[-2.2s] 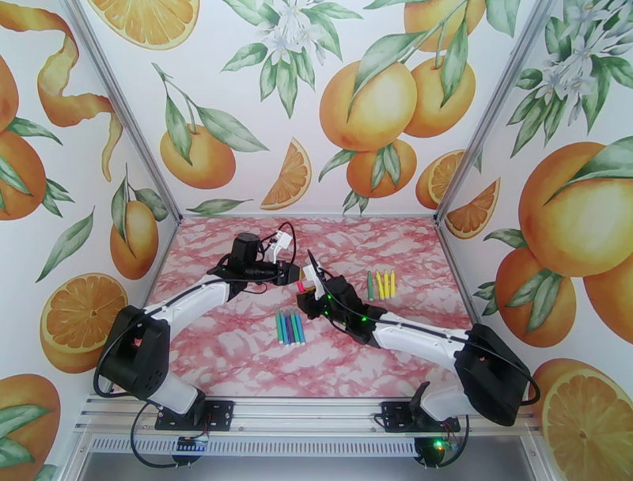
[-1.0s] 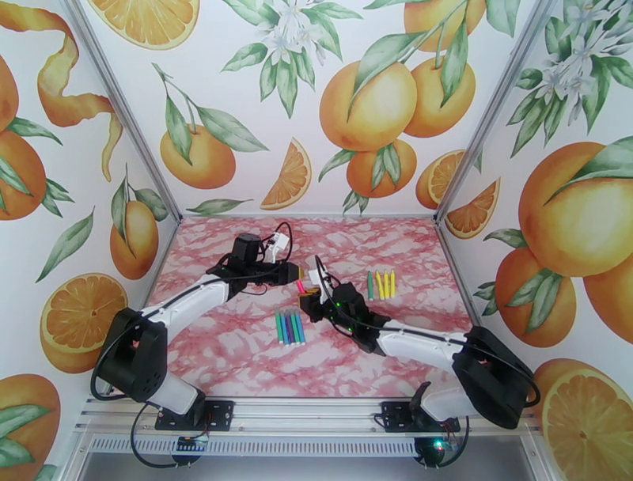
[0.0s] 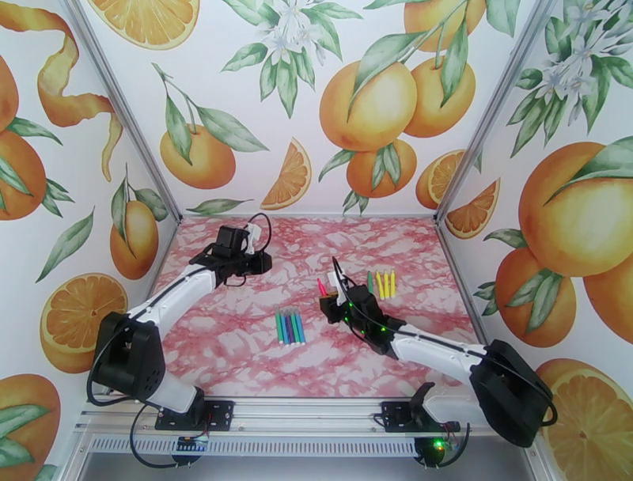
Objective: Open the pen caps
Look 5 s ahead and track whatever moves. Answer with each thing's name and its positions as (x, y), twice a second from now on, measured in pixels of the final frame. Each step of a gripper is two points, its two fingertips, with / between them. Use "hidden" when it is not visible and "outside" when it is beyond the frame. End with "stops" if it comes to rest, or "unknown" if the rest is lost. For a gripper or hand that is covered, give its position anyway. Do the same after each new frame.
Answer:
red pen: (324, 292) (334, 279) hidden hidden hidden hidden hidden hidden (361, 286) hidden (361, 286)
left gripper: (271, 260)/(271, 264) (260, 268)/(260, 272) (255, 277)/(255, 280) (255, 282)/(255, 286) (256, 285)/(256, 289) (258, 288)/(257, 292) (259, 288)/(257, 294) (260, 284)/(258, 292) (260, 280)/(258, 289) (264, 279)/(262, 290) (264, 282)/(262, 293)
right gripper: (322, 298)/(327, 296) (332, 284)/(337, 283) (343, 279)/(348, 278) (350, 280)/(355, 279) (353, 282)/(358, 282) (356, 285)/(361, 284) (356, 286)/(363, 286) (356, 284)/(364, 283) (355, 280)/(363, 279) (341, 284)/(347, 278) (322, 299)/(326, 291)

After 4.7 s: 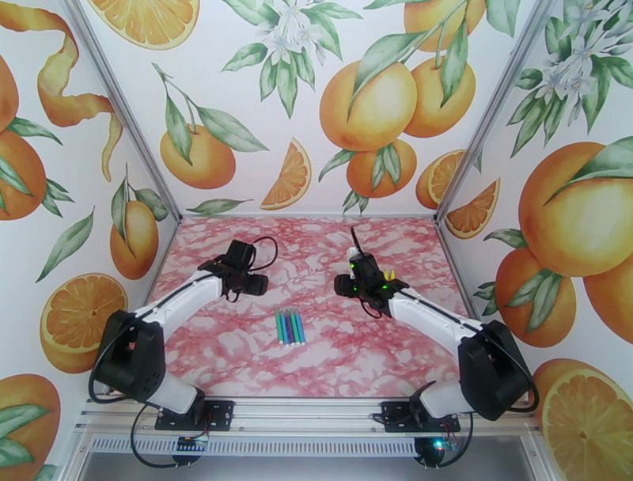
light blue pen: (300, 328) (300, 328) (300, 328) (300, 328) (300, 328) (304, 328) (305, 326) (306, 326) (304, 321) (296, 307) (294, 300)
left gripper: (266, 280)/(264, 291) (263, 284)/(261, 295) (261, 286)/(260, 297) (259, 285)/(258, 296) (258, 288)/(257, 298) (257, 287)/(256, 298) (256, 286)/(255, 297) (258, 285)/(257, 296) (266, 280)/(266, 291) (278, 274)/(278, 284) (290, 275)/(290, 284)
right gripper: (335, 287)/(340, 279) (313, 307)/(316, 299) (296, 319)/(302, 311) (293, 324)/(301, 318) (295, 329)/(303, 325) (299, 330)/(306, 327) (301, 329)/(306, 327) (303, 328)/(308, 326) (300, 323)/(305, 321) (294, 312)/(299, 310) (292, 305)/(297, 303)

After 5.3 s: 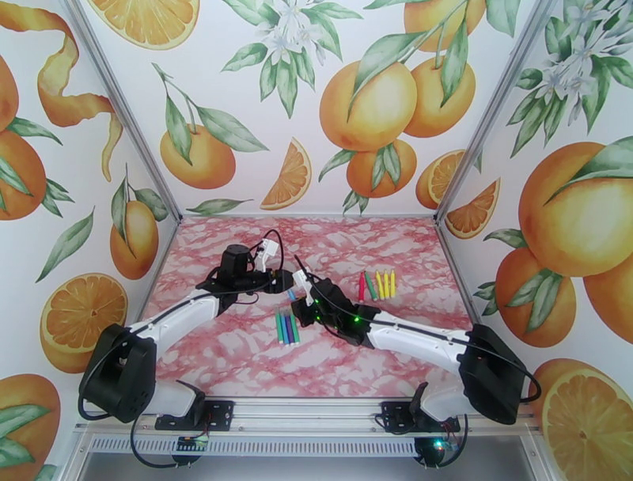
light blue pen: (294, 300) (297, 295) (300, 294) (300, 294) (300, 294) (300, 294) (301, 295) (304, 300) (310, 303) (320, 293) (330, 285)
left gripper: (294, 275)/(294, 285) (297, 275)/(297, 283) (299, 276)/(299, 280) (299, 276)/(299, 280) (299, 276)/(299, 280) (299, 275)/(299, 279) (299, 276)/(299, 279) (294, 269)/(294, 273) (281, 262)/(281, 266) (269, 271)/(269, 275) (259, 282)/(259, 286)
right gripper: (293, 304)/(298, 302) (295, 299)/(300, 297) (298, 297)/(303, 295) (297, 298)/(302, 296) (297, 299)/(302, 297) (298, 299)/(303, 297) (299, 300)/(304, 298) (303, 306)/(308, 304) (310, 310)/(315, 308) (318, 301)/(323, 300) (328, 291)/(333, 290)

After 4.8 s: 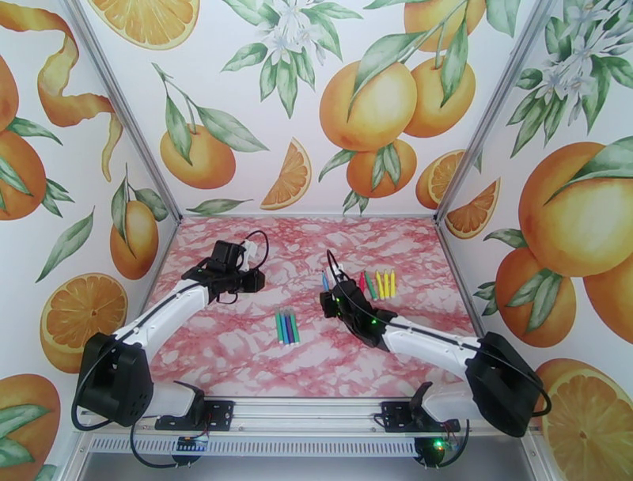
light blue pen: (326, 286) (331, 284) hidden hidden hidden hidden hidden hidden (352, 288) stops
left gripper: (263, 279)/(263, 283) (257, 286)/(257, 290) (257, 291)/(257, 295) (259, 294)/(258, 298) (259, 296)/(258, 300) (260, 295)/(258, 301) (261, 292)/(258, 301) (265, 281)/(263, 292) (262, 281)/(260, 292) (258, 284)/(257, 295) (255, 284)/(254, 295)
right gripper: (324, 294)/(329, 293) (331, 289)/(336, 288) (337, 288)/(342, 287) (343, 290)/(348, 289) (347, 291)/(352, 290) (347, 291)/(354, 290) (346, 291)/(355, 290) (334, 288)/(342, 285) (305, 312)/(312, 305) (296, 326)/(303, 320) (293, 327)/(300, 322)

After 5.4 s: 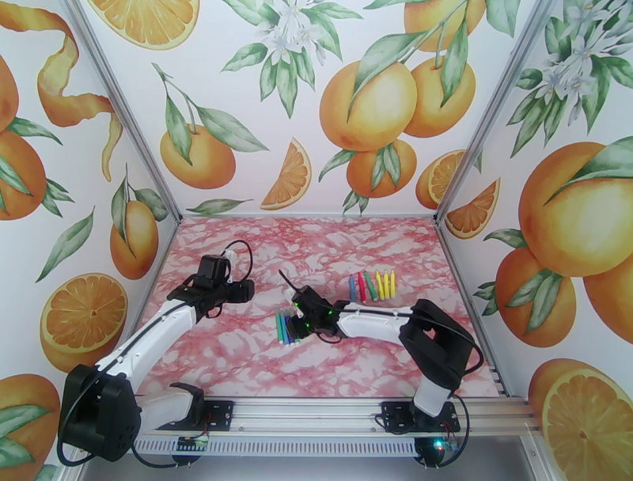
green pen: (295, 328) (295, 328) (299, 327) hidden hidden (299, 304) (293, 301) stops
left gripper: (253, 284)/(252, 295) (253, 284)/(252, 295) (253, 284)/(252, 295) (257, 284)/(256, 295) (260, 284)/(259, 295) (271, 281)/(270, 291) (284, 283)/(284, 293) (289, 281)/(289, 291) (291, 279)/(291, 288) stops
right gripper: (291, 329)/(298, 324) (292, 330)/(299, 326) (297, 330)/(302, 328) (297, 328)/(302, 326) (298, 326)/(303, 324) (297, 311)/(302, 309) (292, 306)/(297, 304) (289, 305)/(294, 303) stops

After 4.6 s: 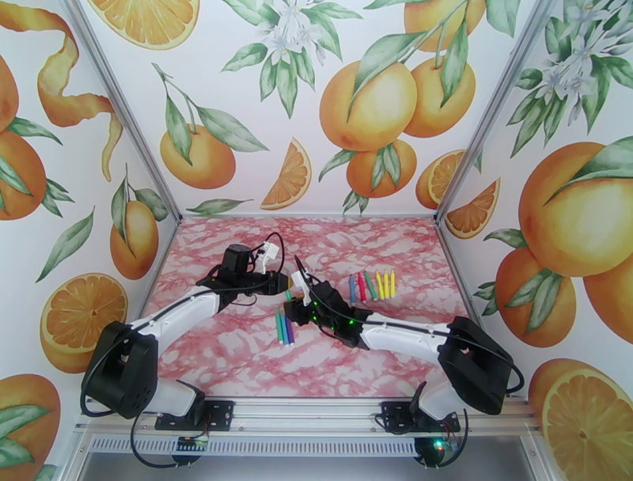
left gripper: (292, 280)/(292, 284) (293, 279)/(293, 283) (293, 278)/(293, 282) (292, 277)/(292, 281) (293, 277)/(293, 281) (283, 268)/(283, 272) (273, 258)/(274, 262) (268, 267)/(269, 271) (264, 280)/(264, 284) (261, 291)/(261, 295) (263, 293)/(262, 297)
right gripper: (287, 304)/(292, 302) (288, 302)/(293, 300) (289, 300)/(294, 298) (289, 300)/(294, 298) (292, 301)/(297, 299) (295, 306)/(300, 303) (298, 311)/(303, 308) (309, 305)/(314, 302) (322, 296)/(327, 294) (333, 289)/(338, 288) (337, 291)/(342, 290)

